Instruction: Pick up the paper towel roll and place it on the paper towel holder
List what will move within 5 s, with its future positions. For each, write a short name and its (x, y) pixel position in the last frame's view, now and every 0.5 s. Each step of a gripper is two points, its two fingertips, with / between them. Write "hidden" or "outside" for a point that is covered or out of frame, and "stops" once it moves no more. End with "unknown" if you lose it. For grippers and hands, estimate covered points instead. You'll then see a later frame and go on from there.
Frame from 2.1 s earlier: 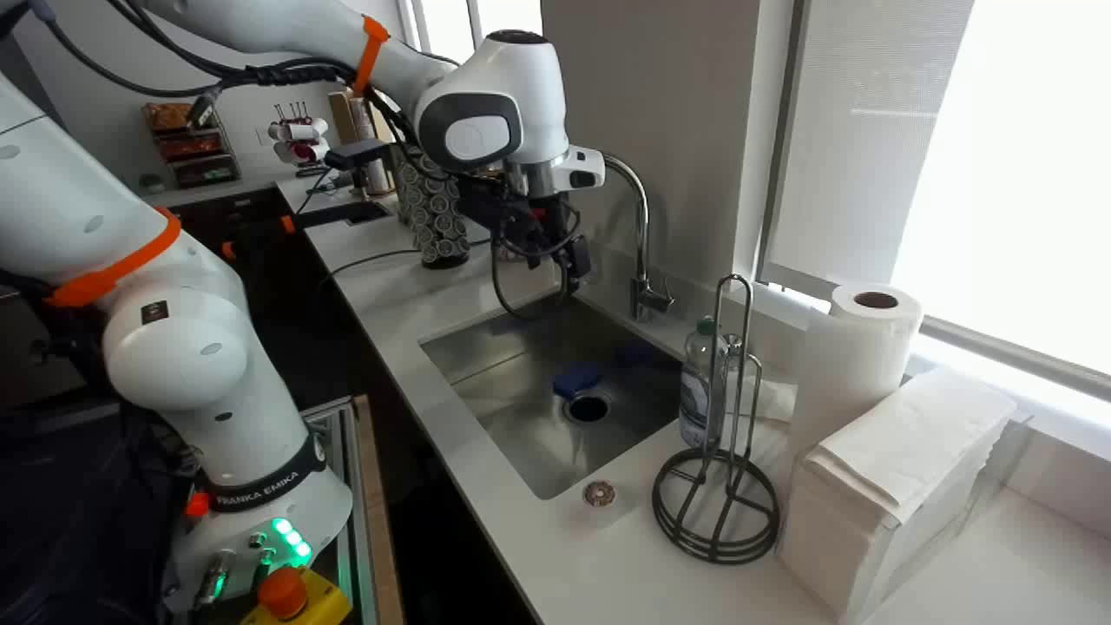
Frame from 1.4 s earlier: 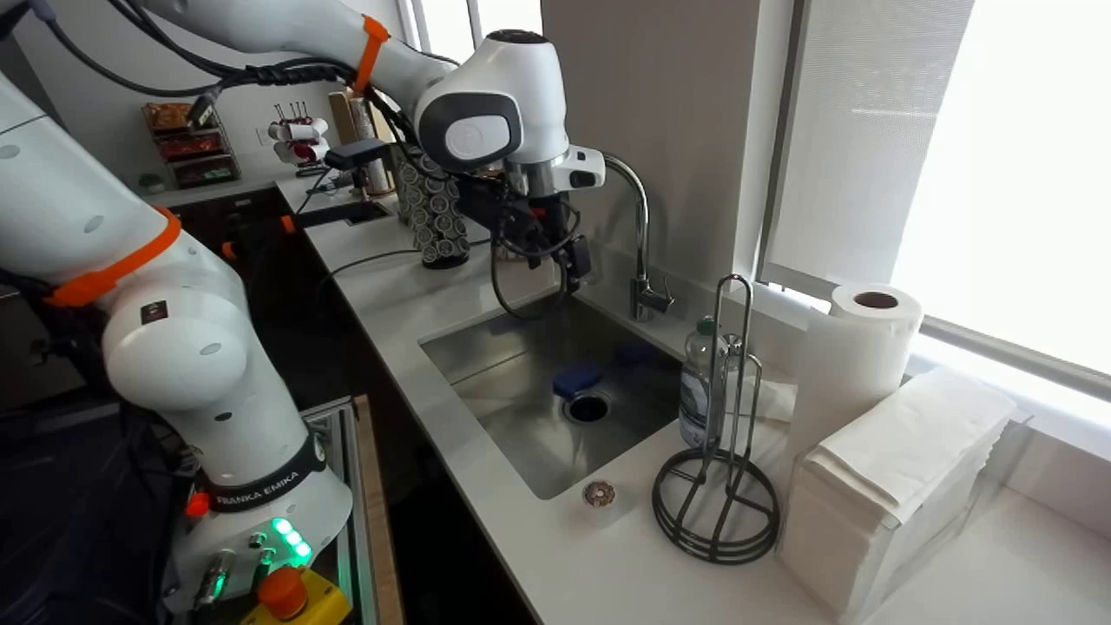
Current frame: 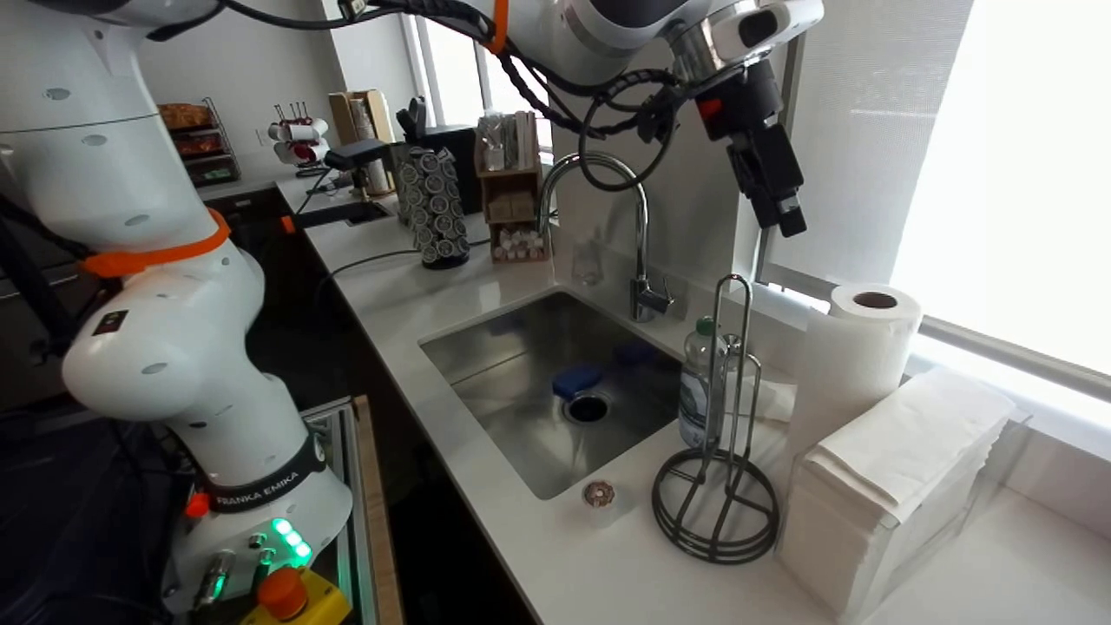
white paper towel roll: (849, 392) (849, 392) (849, 392) (849, 392) (849, 392) (849, 392) (849, 392) (849, 391) (856, 339) (866, 276) (875, 212)
gripper: (797, 231)/(772, 225) (800, 225)/(775, 220) (841, 261)/(824, 234) (876, 309)/(863, 264) (913, 323)/(886, 275) (909, 347)/(874, 299) (907, 358)/(873, 313) (907, 354)/(881, 319) (891, 337)/(883, 327) (896, 254)/(890, 248) (915, 110)/(908, 108)

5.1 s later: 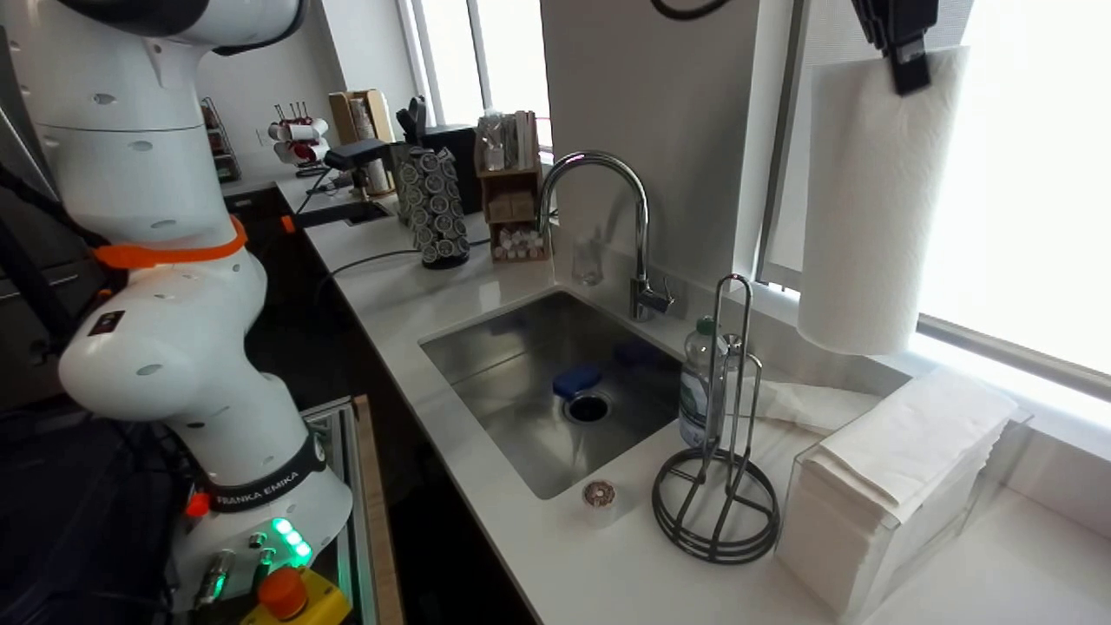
white paper towel roll: (877, 203) (844, 123) (772, 77) (745, 96) (752, 103) (762, 109) (768, 117) (762, 133) (758, 146) (754, 158) (737, 187)
gripper: (919, 91)/(912, 90) outside outside outside outside outside outside outside outside outside/(789, 4) (756, 56)/(757, 57)

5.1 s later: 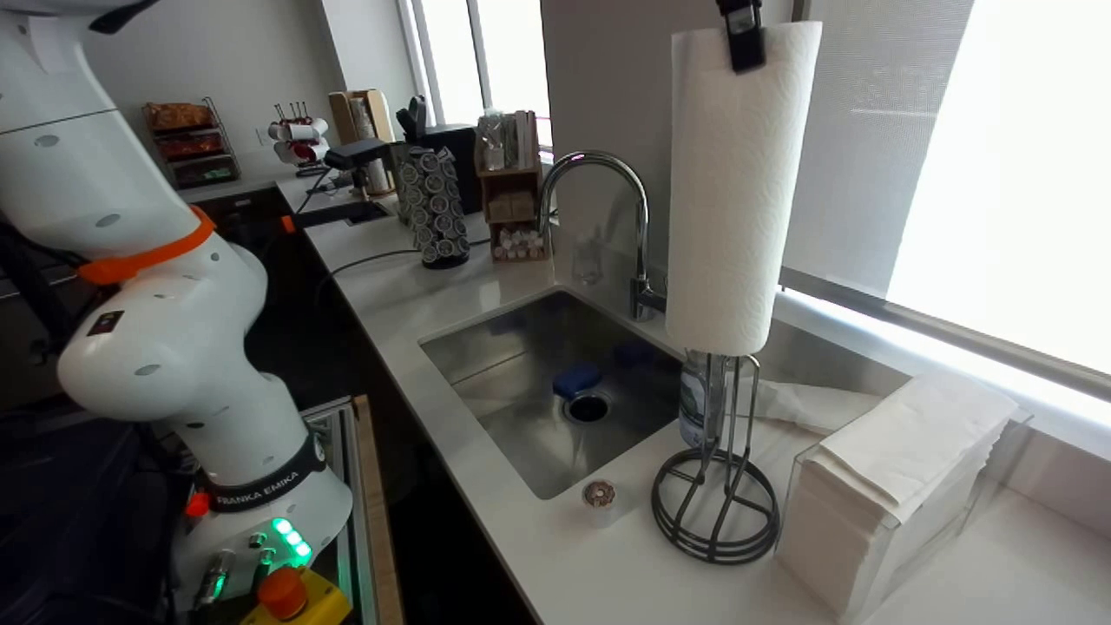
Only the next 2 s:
white paper towel roll: (734, 191) (717, 250) (713, 403) stops
gripper: (752, 66)/(753, 66) (715, 132)/(718, 128) (695, 99)/(709, 91) (618, 33)/(637, 43) (613, 96)/(599, 95)

